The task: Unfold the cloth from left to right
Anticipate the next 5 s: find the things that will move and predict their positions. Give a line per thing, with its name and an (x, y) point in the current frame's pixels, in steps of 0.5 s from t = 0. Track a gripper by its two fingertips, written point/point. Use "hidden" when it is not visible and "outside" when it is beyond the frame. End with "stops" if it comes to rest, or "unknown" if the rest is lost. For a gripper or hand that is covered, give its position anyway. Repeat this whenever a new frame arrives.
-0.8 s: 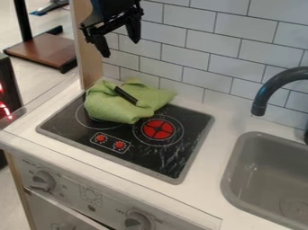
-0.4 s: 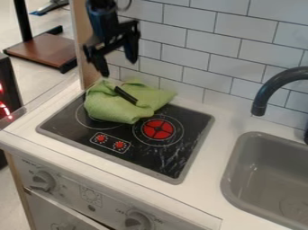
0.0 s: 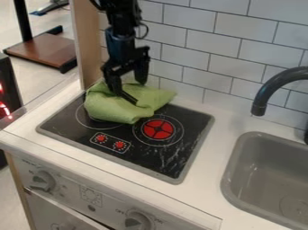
green cloth: (126, 101) (125, 104) (125, 104) (132, 108) (145, 126) (152, 144) (156, 144) (166, 137) (168, 134) stops
black robot gripper: (118, 95)/(142, 85) (115, 109)/(138, 102) (113, 112)/(137, 106) (114, 117)/(142, 114) (119, 131)/(150, 135) (119, 141)/(149, 153) (125, 137)/(153, 150) (137, 129)/(162, 141) (140, 113)/(166, 124) (142, 96)/(168, 104) (142, 86)/(169, 93)

